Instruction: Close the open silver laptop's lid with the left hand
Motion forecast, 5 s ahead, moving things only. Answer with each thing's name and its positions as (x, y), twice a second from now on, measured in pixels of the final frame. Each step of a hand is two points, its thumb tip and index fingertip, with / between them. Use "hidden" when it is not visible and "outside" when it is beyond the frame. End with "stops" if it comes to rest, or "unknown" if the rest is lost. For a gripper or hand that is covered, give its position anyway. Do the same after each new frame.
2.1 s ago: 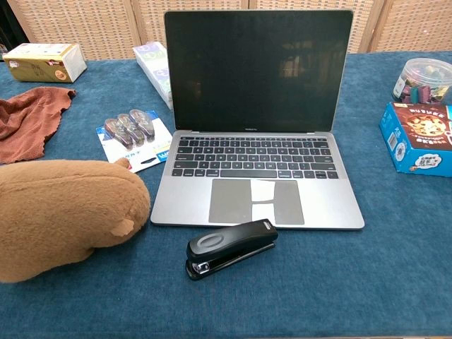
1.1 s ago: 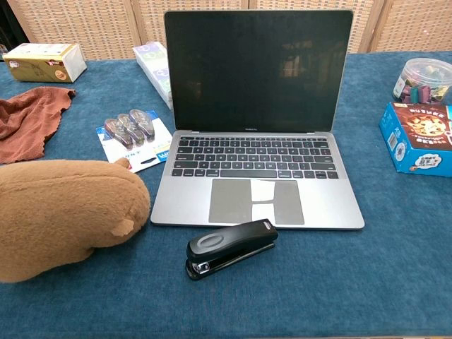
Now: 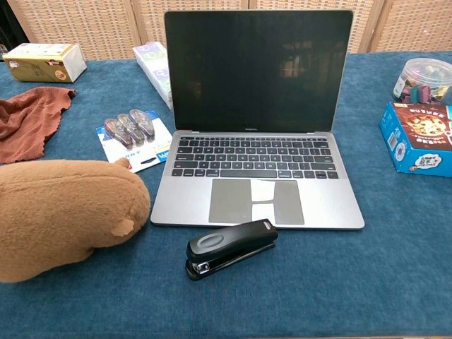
silver laptop: (257, 124) (257, 124) (257, 124) (257, 124) (257, 124) (257, 124) (257, 124) (257, 124) (258, 125) (260, 129) (261, 138)
black and silver robot hand: outside outside outside (190, 12)/(225, 0) (200, 27)/(234, 0) (211, 31)/(245, 0) (222, 46)/(255, 1) (232, 56)/(266, 13) (235, 61)/(271, 18) (239, 70)/(281, 24) (244, 85)/(290, 42)

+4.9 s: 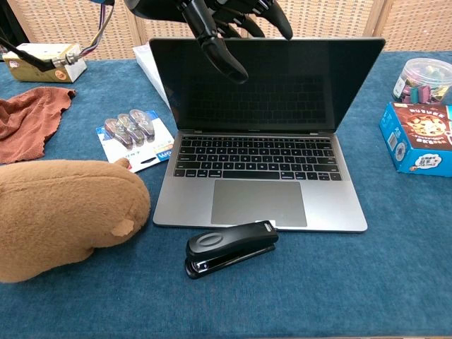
silver laptop: (261, 136) (262, 147) (261, 167) (261, 177) (261, 181) stops
black and silver robot hand: (244, 81)/(290, 37) (241, 105)/(290, 62) (250, 147)/(300, 102) (251, 191)/(305, 142) (244, 232)/(300, 180) (234, 265)/(291, 211) (226, 292)/(284, 236) (216, 306)/(273, 249) (225, 295)/(281, 237) (248, 177)/(306, 118) (148, 85)/(177, 23)

